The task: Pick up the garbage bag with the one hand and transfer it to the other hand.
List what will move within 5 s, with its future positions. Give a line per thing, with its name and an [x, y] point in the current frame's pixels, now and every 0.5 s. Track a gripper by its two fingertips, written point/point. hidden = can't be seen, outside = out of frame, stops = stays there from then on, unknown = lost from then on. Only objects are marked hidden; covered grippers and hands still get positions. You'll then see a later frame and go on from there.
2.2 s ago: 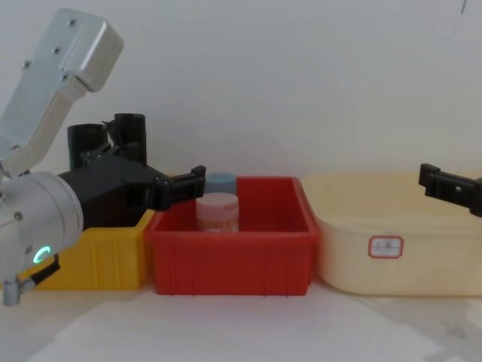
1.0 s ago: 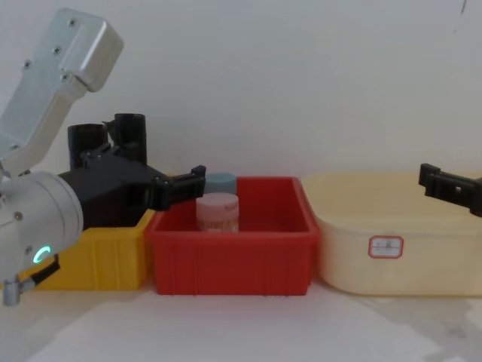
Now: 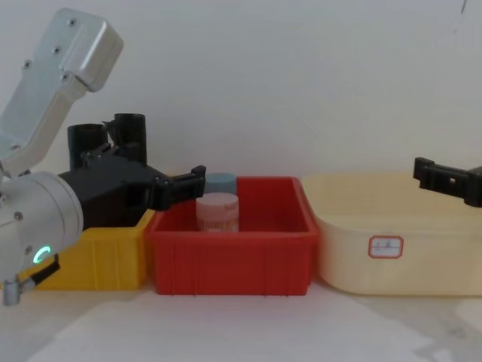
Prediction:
right gripper: [416, 171]/[474, 171] [382, 160]/[435, 157] [314, 130]/[358, 127] [268, 120]/[305, 116] [236, 122]/[267, 117] [228, 135]/[255, 129] [212, 148]/[235, 142] [203, 165]/[223, 158] [201, 184]/[218, 176] [198, 203]/[213, 194] [194, 207]/[208, 198]

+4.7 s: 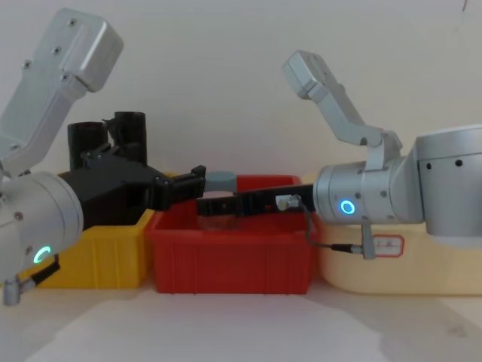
pink-lidded bottle: [218, 228] [218, 228] [217, 228] [216, 227] [233, 192] [298, 143] [365, 107] [402, 148] [364, 236] hidden hidden
left gripper: [203, 183]/[136, 152] [203, 183]/[136, 152] [203, 183]/[136, 152] [203, 183]/[136, 152] [203, 183]/[136, 152] [203, 183]/[136, 152] [203, 183]/[136, 152] [202, 182]/[136, 151] [190, 169]/[123, 139] [139, 141]/[71, 114] [78, 150]/[14, 126]
right gripper: [197, 207]/[211, 198] [192, 207]/[206, 198] [194, 205]/[201, 199] [195, 204]/[201, 199] [212, 161]/[218, 159] [278, 114]/[285, 113] [347, 77]/[355, 77] [392, 102]/[405, 101] [388, 134]/[418, 134] [386, 143]/[428, 143] [386, 147]/[428, 146]

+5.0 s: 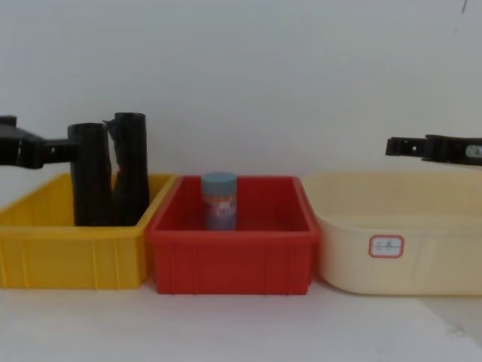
black garbage bag roll: [91, 189] [91, 189] [91, 189] [91, 189] [91, 189] [98, 188] [102, 188] stops
left gripper: [78, 150]/[14, 126] [83, 178]/[24, 158] [102, 194]/[49, 176] [111, 196]/[63, 180] [120, 195]/[78, 181] [125, 188]/[97, 180] [125, 186]/[110, 181] [125, 185]/[112, 181] stops

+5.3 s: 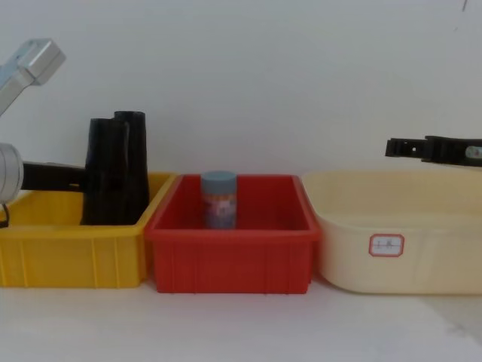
black garbage bag roll: [104, 186] [109, 147] [117, 85] [157, 56] [216, 31] [252, 35] [263, 49] [266, 54] stops
left gripper: [127, 183]/[114, 179] [133, 145]/[122, 142] [148, 88]/[138, 87] [188, 52]/[178, 53] [244, 21]/[235, 23] [281, 23]/[271, 26] [293, 39]/[284, 41] [296, 44]/[287, 46] stops
right gripper: [386, 148]/[428, 146] [386, 148]/[428, 146] [386, 146]/[428, 145] [382, 93]/[423, 96] outside outside outside outside outside outside outside

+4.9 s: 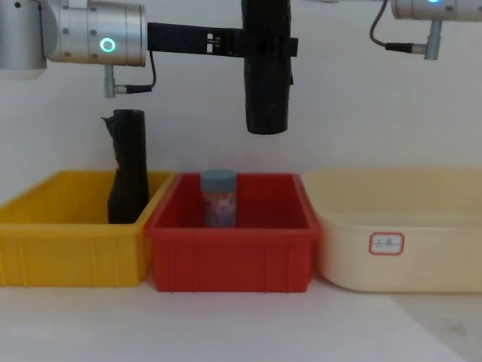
black garbage bag roll: [267, 56] [267, 56] [267, 56] [268, 56] [268, 56] [268, 56] [279, 56] [314, 56] [358, 107] [370, 184] [362, 186]
right gripper: outside [225, 0]/[247, 0] [214, 0]/[233, 0] [217, 0]/[229, 0] [217, 0]/[228, 0] [217, 0]/[228, 0] [229, 1]/[239, 1] [266, 5]/[276, 6] [318, 16]/[335, 16] [360, 27]/[390, 27] [379, 32]/[413, 31]

